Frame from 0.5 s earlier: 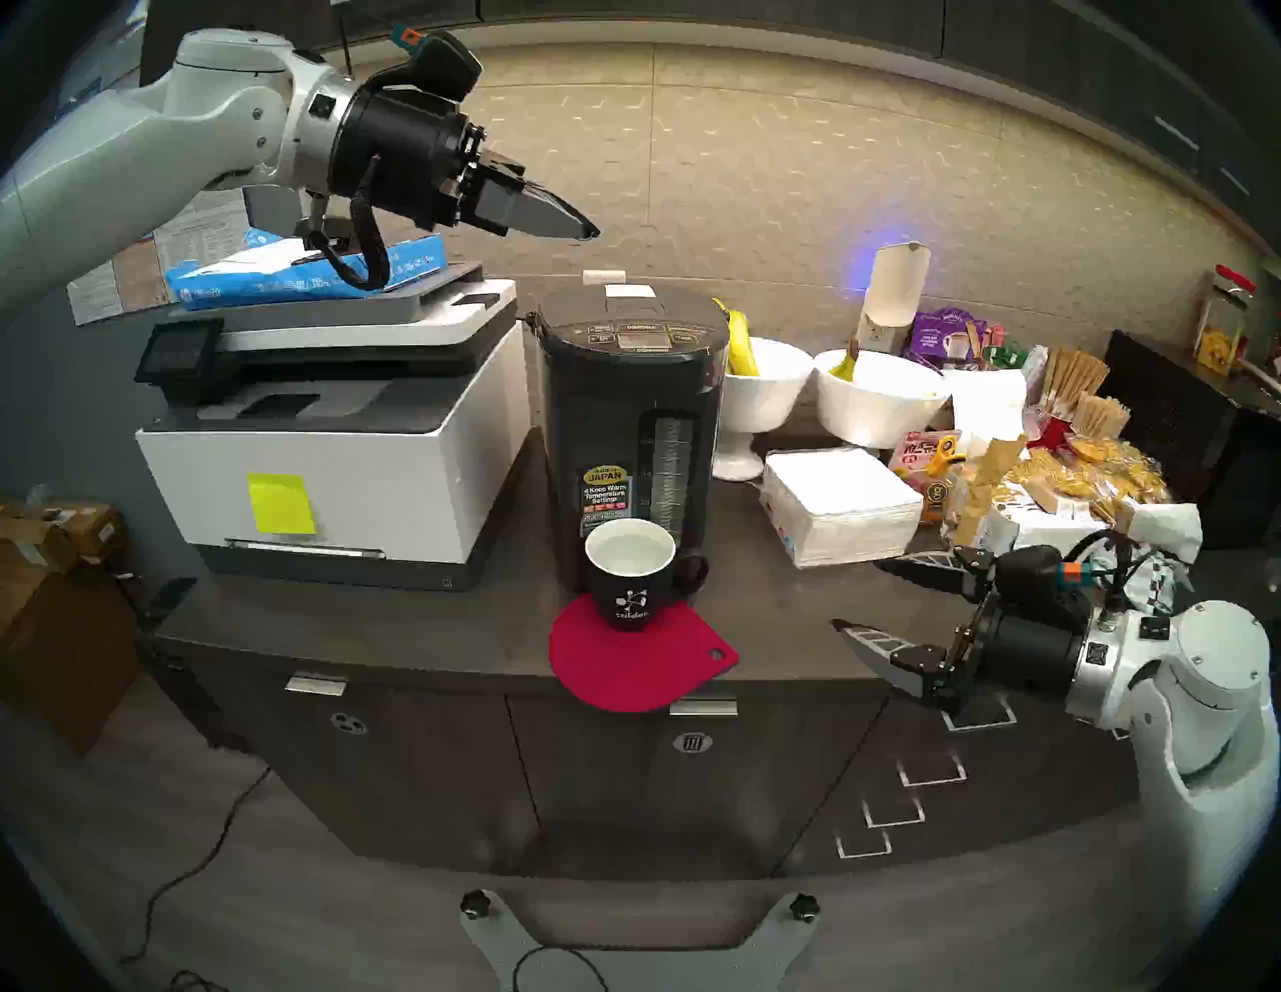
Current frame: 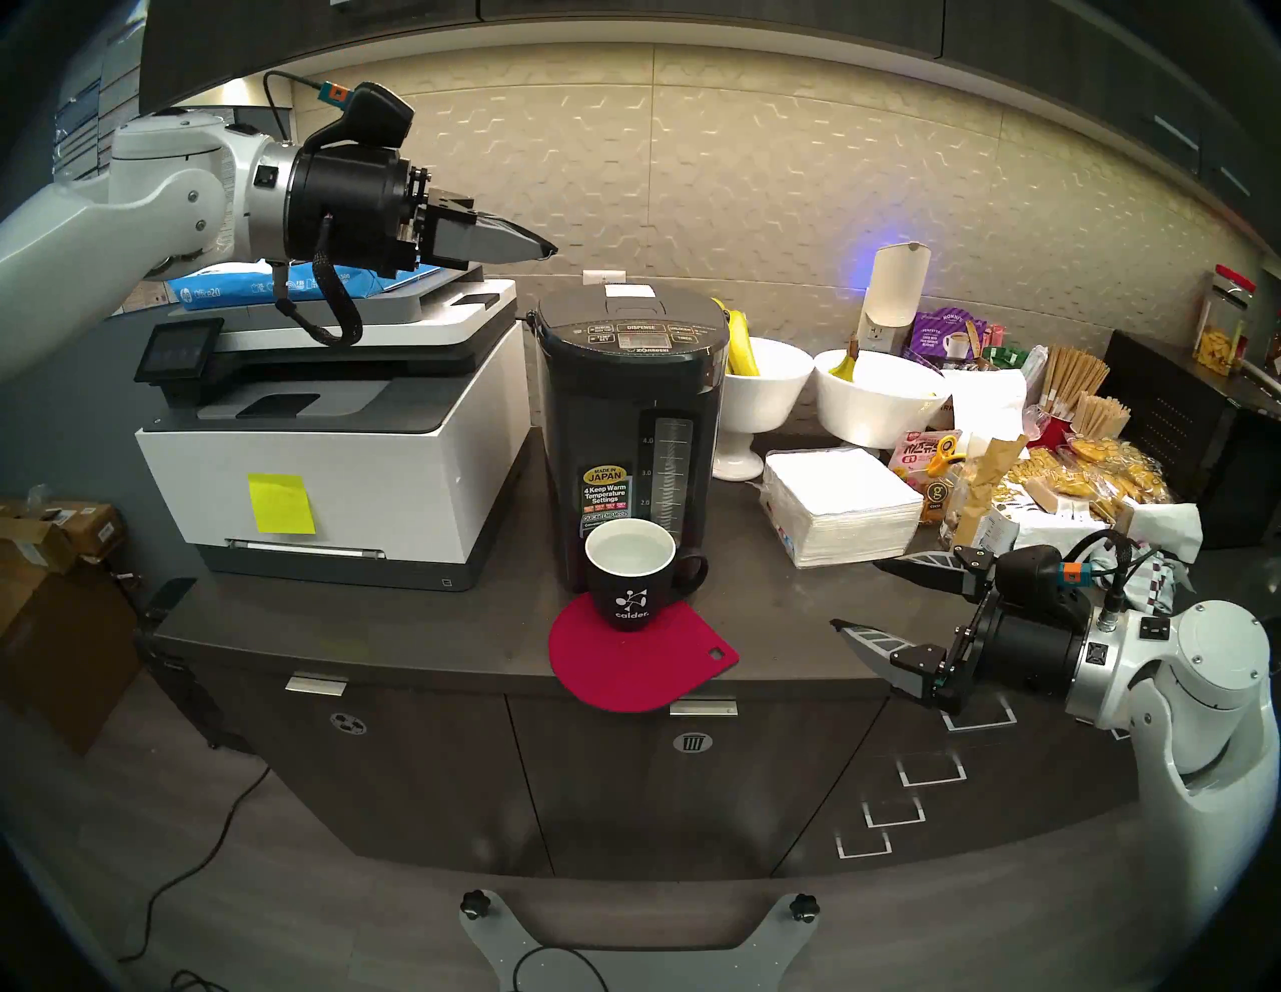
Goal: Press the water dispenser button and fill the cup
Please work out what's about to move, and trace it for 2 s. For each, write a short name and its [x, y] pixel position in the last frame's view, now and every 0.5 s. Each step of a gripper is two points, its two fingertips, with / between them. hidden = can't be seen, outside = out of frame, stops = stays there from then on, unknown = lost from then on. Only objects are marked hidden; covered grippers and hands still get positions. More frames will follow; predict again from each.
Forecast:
robot's left gripper: [547, 244]/[547, 245] [507, 208]/[508, 209] [479, 190]/[480, 191] [475, 184]/[476, 185] [465, 199]/[494, 236]

